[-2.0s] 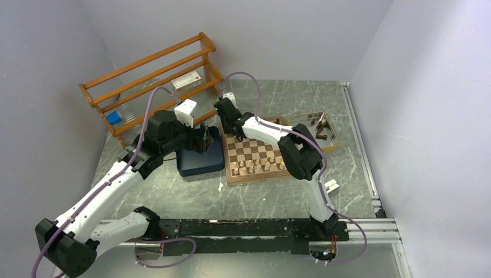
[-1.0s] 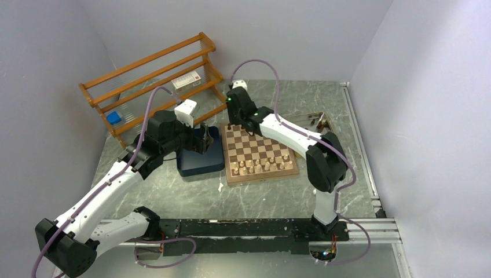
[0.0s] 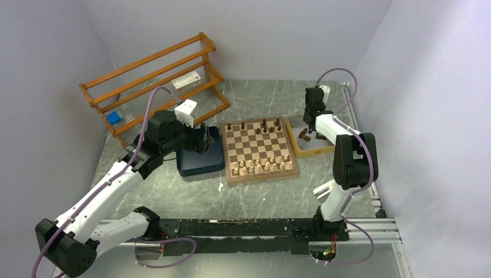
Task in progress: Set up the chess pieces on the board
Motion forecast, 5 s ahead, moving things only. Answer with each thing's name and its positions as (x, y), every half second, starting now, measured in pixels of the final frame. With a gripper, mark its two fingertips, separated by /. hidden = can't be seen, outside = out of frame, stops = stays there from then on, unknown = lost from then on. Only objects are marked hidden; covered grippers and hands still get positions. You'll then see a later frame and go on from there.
robot's right gripper: (311, 117)/(316, 119) (313, 114)/(318, 115) (313, 116)/(317, 117) (314, 119)/(318, 119) (313, 119)/(317, 119) (314, 119)/(316, 119) (315, 120)/(317, 120) (302, 108)/(304, 108) (267, 109)/(269, 109) (237, 121)/(239, 120) (228, 128)/(230, 128)

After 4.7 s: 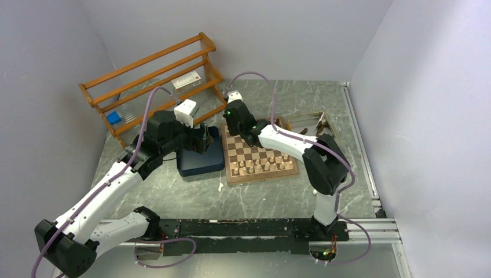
robot's right gripper: (231, 126)/(233, 125) (229, 130)/(231, 129) (229, 131)/(231, 130) (228, 131)/(231, 130) (227, 133)/(232, 131) (229, 128)/(235, 126) (268, 109)/(274, 108) (298, 115)/(304, 117) (316, 117)/(323, 120) (317, 122)/(323, 123) (316, 123)/(321, 124)

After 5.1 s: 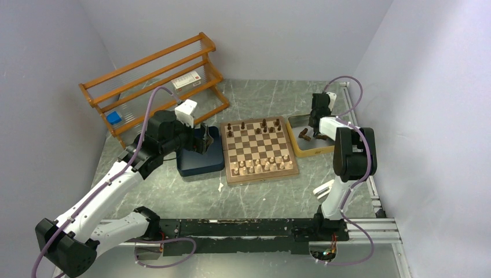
robot's right gripper: (317, 123)/(321, 124) (319, 124)/(322, 125) (320, 124)/(322, 124) (320, 120)/(322, 121) (314, 114)/(316, 115) (280, 105)/(282, 106) (242, 116)/(244, 115) (234, 126)/(236, 126) (235, 128)/(237, 127) (237, 132)/(239, 131) (237, 131)/(239, 131)

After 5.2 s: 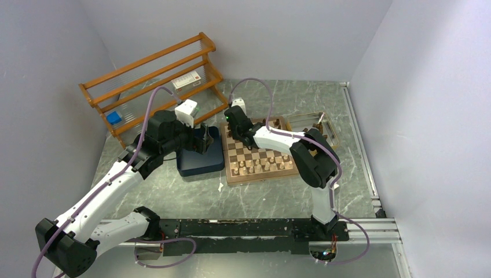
robot's left gripper: (193, 131)/(212, 139) (194, 131)/(212, 139) (200, 135)/(218, 142) (204, 127)/(221, 133) (204, 129)/(222, 137) stops
robot's right gripper: (237, 131)/(239, 131) (236, 132)/(239, 131) (238, 123)/(244, 121) (290, 111)/(296, 113) (313, 122)/(317, 122) (319, 126)/(323, 126) (319, 129)/(323, 129) (315, 128)/(319, 129) stops

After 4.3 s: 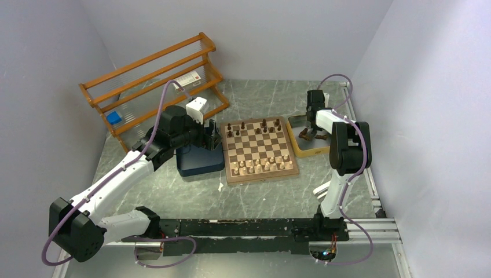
robot's left gripper: (206, 130)/(222, 138) (206, 130)/(222, 138) (209, 131)/(224, 136) (225, 123)/(238, 125) (245, 115)/(252, 114) (250, 109)/(254, 107) (254, 110)/(254, 106) (257, 108)/(256, 106) (256, 105)/(254, 104) stops
robot's right gripper: (315, 128)/(318, 129) (316, 129)/(318, 129) (318, 123)/(320, 124) (307, 114)/(309, 115) (282, 107)/(283, 108) (265, 111)/(266, 111) (263, 108)/(264, 108) (260, 109)/(260, 109) stops

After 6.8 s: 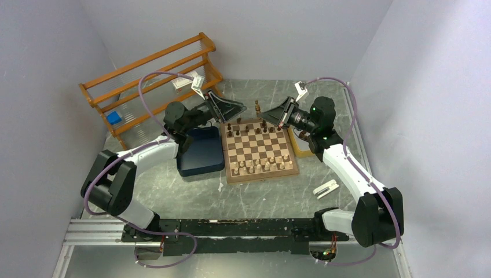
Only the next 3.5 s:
tall dark chess piece: (258, 108) (261, 114) (251, 123) (247, 127) (245, 129) stops
robot's left gripper: (242, 105)/(246, 108) (231, 111)/(241, 114) (232, 111)/(241, 116) (236, 116)/(243, 120) (239, 121)/(244, 122) stops
robot's right gripper: (259, 115)/(259, 115) (262, 119)/(263, 119) (253, 129)/(254, 128) (249, 131)/(250, 130) (247, 133)/(247, 132) stops

